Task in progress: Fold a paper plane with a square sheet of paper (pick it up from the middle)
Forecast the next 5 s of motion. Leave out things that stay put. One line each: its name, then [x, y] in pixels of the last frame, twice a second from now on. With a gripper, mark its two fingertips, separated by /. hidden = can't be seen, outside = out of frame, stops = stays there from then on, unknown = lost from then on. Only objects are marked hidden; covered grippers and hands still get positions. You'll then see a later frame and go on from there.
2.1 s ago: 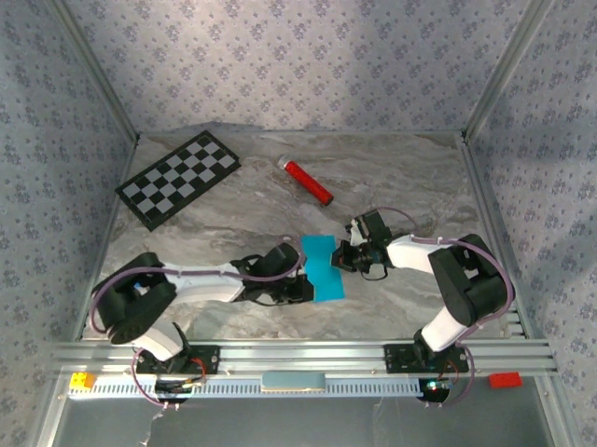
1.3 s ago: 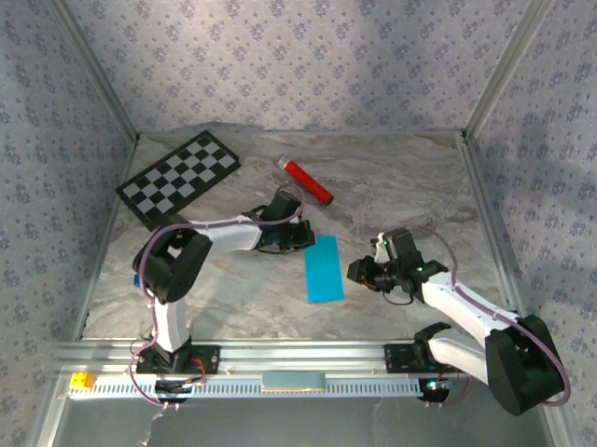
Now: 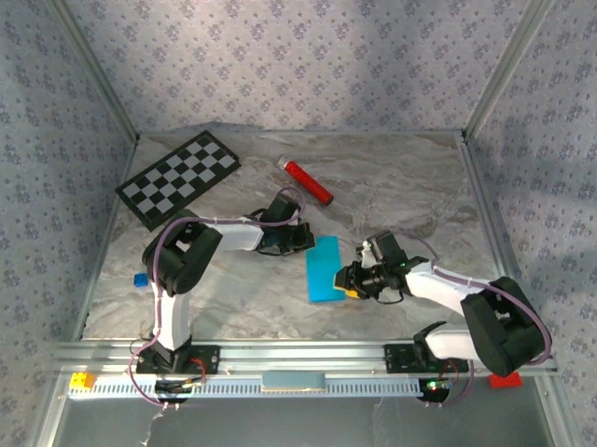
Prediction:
turquoise paper sheet: [324, 268] [326, 268] [325, 268] [314, 265] stops
robot's left gripper: [313, 246]/[313, 246] [318, 245]/[318, 245] [317, 245]/[321, 244] [299, 231]/[312, 229] [290, 251]/[302, 253] [307, 275]/[322, 284] [316, 281]/[330, 295] [316, 281]/[324, 289] [319, 284]/[319, 284] stops
robot's right gripper: [334, 285]/[342, 290] [332, 276]/[338, 281] [335, 273]/[337, 276] [326, 271]/[327, 272] [318, 266]/[321, 268] [319, 265]/[320, 265] [319, 264]/[320, 265] [319, 264]/[320, 265] [320, 264]/[321, 265] [326, 253]/[333, 260] [348, 255]/[357, 261]

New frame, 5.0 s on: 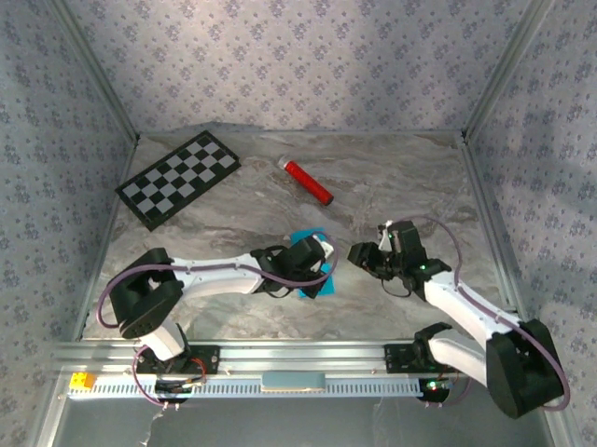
robot's left gripper: [321, 280]/[321, 280] [318, 276]/[318, 276] [318, 276]/[318, 276] [311, 269]/[311, 269] [310, 267]/[310, 267] [308, 269]/[308, 269] [308, 269]/[308, 269] [306, 266]/[306, 266] stops
robot's right gripper: [348, 255]/[357, 261] [340, 276]/[341, 276] [326, 279]/[326, 279] [331, 281]/[331, 281] stops

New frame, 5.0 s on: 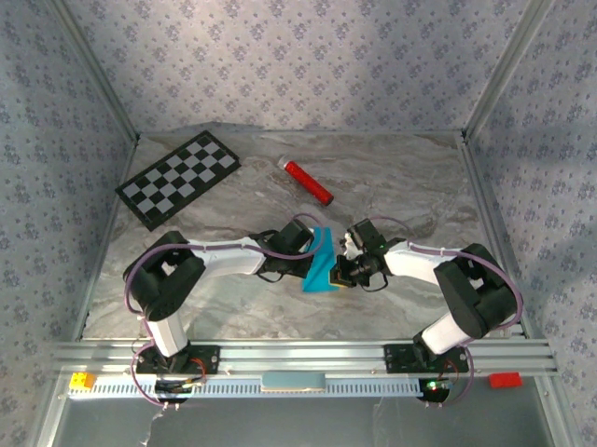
robot's right gripper: [331, 282]/[331, 282] [331, 282]/[331, 282] [323, 265]/[323, 265] [314, 264]/[314, 264] [317, 269]/[317, 269] [324, 257]/[324, 258] [326, 259]/[326, 259] [331, 255]/[331, 255] [339, 253]/[339, 253] [324, 256]/[325, 256] [327, 263]/[327, 263]

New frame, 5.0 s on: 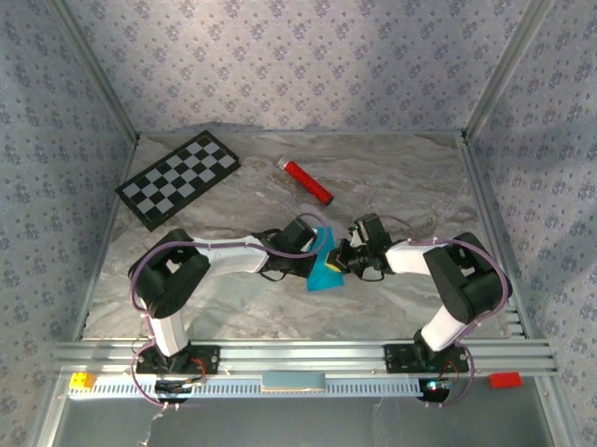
robot's left gripper: [308, 267]/[308, 267] [306, 251]/[314, 252] [328, 270]/[328, 270] [329, 276]/[329, 276] [323, 282]/[323, 282] [320, 284]/[320, 284] [314, 288]/[314, 288] [306, 294]/[306, 294] [320, 272]/[320, 272] [315, 281]/[315, 281] [316, 281]/[316, 281]

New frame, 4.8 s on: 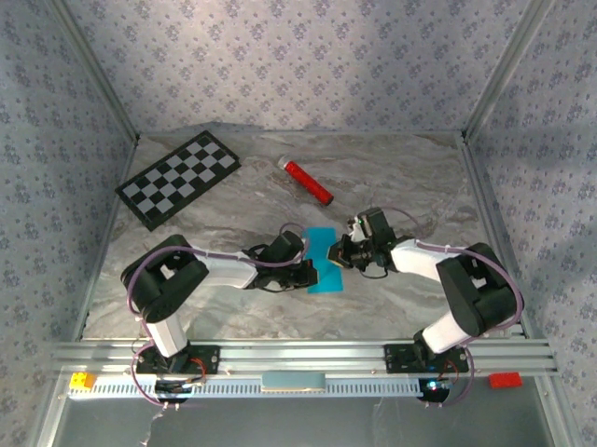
robot's left gripper: [316, 281]/[316, 281] [316, 281]/[316, 281] [317, 281]/[317, 281] [318, 281]/[318, 281] [331, 269]/[331, 269] [325, 276]/[325, 276] [313, 286]/[313, 286] [303, 293]/[303, 293] [317, 267]/[317, 267] [314, 274]/[314, 274] [314, 275]/[314, 275]

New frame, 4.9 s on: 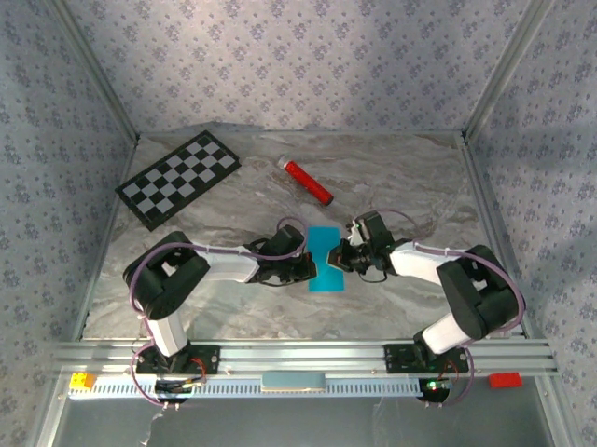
robot's left gripper: [314, 274]/[314, 274] [315, 274]/[315, 274] [316, 276]/[316, 276] [315, 266]/[315, 266] [313, 270]/[313, 270] [314, 270]/[314, 270] [314, 270]/[314, 270] [314, 270]/[314, 270] [314, 270]/[314, 270] [314, 270]/[314, 270] [309, 262]/[315, 260]
robot's right gripper: [328, 262]/[328, 262] [338, 257]/[338, 257] [341, 249]/[342, 249] [338, 276]/[344, 280] [336, 284]/[344, 288] [326, 273]/[337, 279] [327, 261]/[336, 268] [328, 258]/[334, 263] [329, 257]/[334, 261] [329, 257]/[331, 259] [333, 253]/[334, 253]

